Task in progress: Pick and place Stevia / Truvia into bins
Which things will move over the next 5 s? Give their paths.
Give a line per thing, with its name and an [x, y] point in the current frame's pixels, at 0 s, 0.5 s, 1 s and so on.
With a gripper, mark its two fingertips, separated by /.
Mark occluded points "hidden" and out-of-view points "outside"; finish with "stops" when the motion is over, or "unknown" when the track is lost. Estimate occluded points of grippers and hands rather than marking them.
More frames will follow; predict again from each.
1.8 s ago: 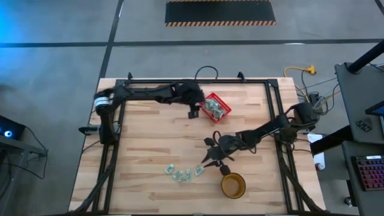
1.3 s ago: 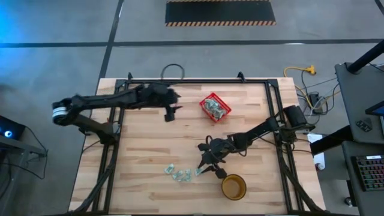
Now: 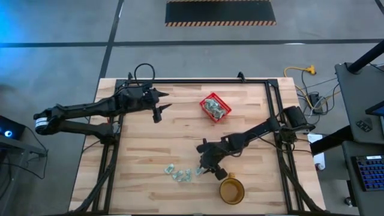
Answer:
green sweetener packet: [199, 171] [199, 171] hidden hidden hidden [210, 106] stops
robot's left gripper: [168, 94]/[171, 103] [168, 95]/[171, 104] [168, 96]/[171, 104] [168, 96]/[171, 104] [168, 99]/[170, 107] [168, 100]/[170, 108] [168, 100]/[170, 108] [169, 112]/[169, 120] [168, 138]/[166, 146] [173, 155]/[170, 163] [174, 162]/[171, 169]
robot's right gripper: [203, 174]/[201, 169] [202, 171]/[199, 167] [201, 172]/[199, 168] [201, 168]/[201, 167] [206, 135]/[206, 134] [217, 104]/[217, 104] [218, 109]/[219, 107] [217, 109]/[220, 103] [216, 119]/[217, 111] [218, 132]/[218, 124] [218, 135]/[218, 127]

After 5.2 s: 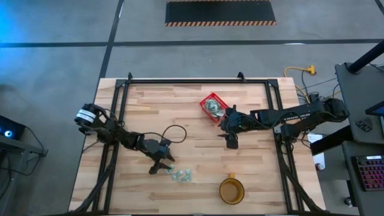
green sweetener packet: [169, 169] [170, 168] [182, 146] [197, 126] [211, 107] [213, 103] stops
robot's left gripper: [175, 163]/[172, 170] [173, 166]/[172, 167] [184, 144]/[184, 145] [200, 104]/[200, 105] [213, 97]/[213, 97] [212, 95]/[212, 96] [207, 94]/[208, 101] [184, 127]/[181, 135] [175, 148]/[172, 157] [173, 150]/[170, 158] [171, 149]/[169, 158]
robot's right gripper: [218, 135]/[218, 127] [218, 135]/[218, 127] [218, 135]/[219, 127] [218, 136]/[218, 127] [220, 137]/[220, 129] [220, 140]/[220, 132] [219, 142]/[219, 134] [208, 153]/[205, 145] [198, 166]/[194, 159] [192, 175]/[187, 168] [191, 174]/[187, 168]

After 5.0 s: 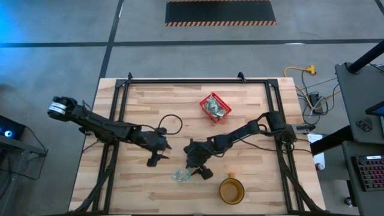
green sweetener packet: [188, 175] [186, 175] [190, 168] [208, 126] [216, 110] stops
robot's left gripper: [171, 149]/[169, 158] [171, 148]/[170, 156] [171, 148]/[169, 157] [171, 148]/[169, 156] [171, 148]/[169, 156] [171, 148]/[169, 156] [173, 150]/[171, 158] [177, 165]/[174, 172] [179, 169]/[175, 176] [179, 171]/[176, 176] [181, 173]/[178, 177]
robot's right gripper: [191, 174]/[187, 168] [189, 172]/[188, 171] [192, 166]/[192, 166] [208, 125]/[208, 125] [227, 109]/[227, 109] [227, 103]/[227, 103] [224, 106]/[226, 101] [220, 116]/[221, 111] [221, 118]/[222, 113] stops

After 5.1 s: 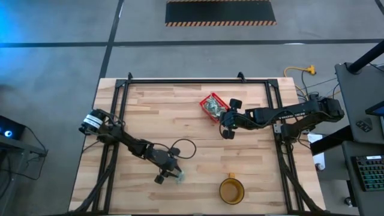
green sweetener packet: [179, 175] [180, 174] [189, 148] [203, 115] [213, 107] stops
robot's left gripper: [181, 173]/[178, 177] [180, 173]/[180, 173] [190, 147]/[190, 147] [203, 115]/[203, 115] [213, 105]/[213, 106] [208, 103]/[209, 110] [187, 140]/[184, 148] [185, 165]/[181, 173] [187, 175]/[181, 182] [186, 177]/[183, 182] [183, 177]/[183, 178]
robot's right gripper: [221, 118]/[222, 115] [221, 118]/[222, 115] [221, 121]/[221, 118] [220, 127]/[220, 125] [222, 136]/[222, 134] stops

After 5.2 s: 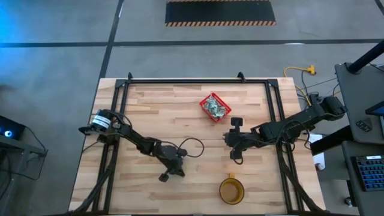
green sweetener packet: [181, 176] [202, 133] [215, 104] stops
robot's left gripper: [185, 176]/[184, 176] [205, 134]/[205, 134] [217, 101]/[217, 101] [222, 100]/[222, 102] [215, 95]/[217, 102] [186, 97]/[186, 106] [166, 103]/[167, 112] [159, 107]/[160, 116] [158, 112]/[158, 121] [158, 118]/[158, 127] [151, 117]/[151, 126]
robot's right gripper: [224, 138]/[224, 136] [224, 138]/[224, 136] [223, 138]/[224, 136] [224, 138]/[224, 136] [222, 138]/[222, 136] [225, 125]/[225, 123] [232, 120]/[232, 118] [239, 119]/[239, 117] [241, 123]/[241, 121] [243, 131]/[243, 129] [247, 129]/[247, 127]

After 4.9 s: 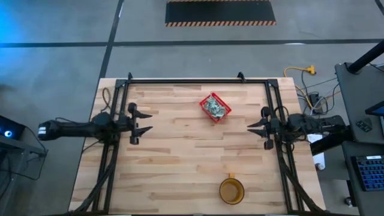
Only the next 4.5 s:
robot's left gripper: [153, 117]/[154, 126] [153, 120]/[153, 129] [153, 120]/[153, 130] [155, 122]/[155, 131] stops

